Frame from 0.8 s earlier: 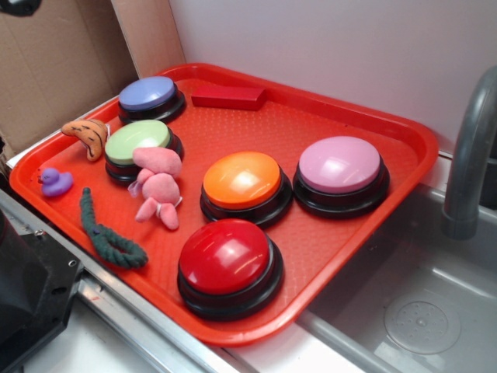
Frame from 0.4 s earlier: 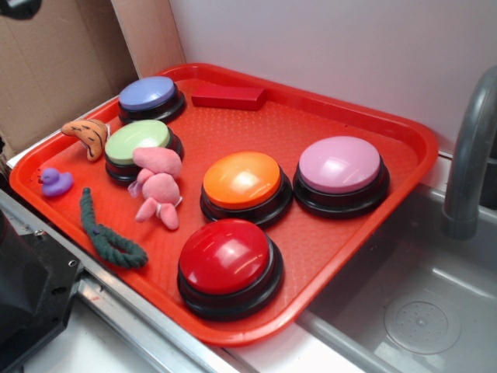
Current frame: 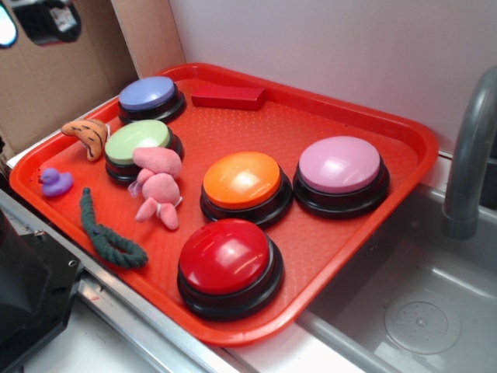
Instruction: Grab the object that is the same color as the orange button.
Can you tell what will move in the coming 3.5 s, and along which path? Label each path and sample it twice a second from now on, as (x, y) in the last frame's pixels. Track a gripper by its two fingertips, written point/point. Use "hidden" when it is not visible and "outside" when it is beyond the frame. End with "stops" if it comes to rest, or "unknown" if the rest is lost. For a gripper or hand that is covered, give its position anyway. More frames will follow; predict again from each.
orange plush toy with black stripes: (88, 137) (88, 137) (88, 137) (88, 137) (87, 138) (85, 139) (76, 135) (72, 104)
robot's right gripper: (11, 49)/(62, 46) (31, 83)/(88, 66) (46, 107)/(99, 90) (59, 122)/(108, 105) (61, 141)/(108, 123) (71, 146)/(108, 131) (81, 149)/(106, 137) (78, 103)/(106, 96)

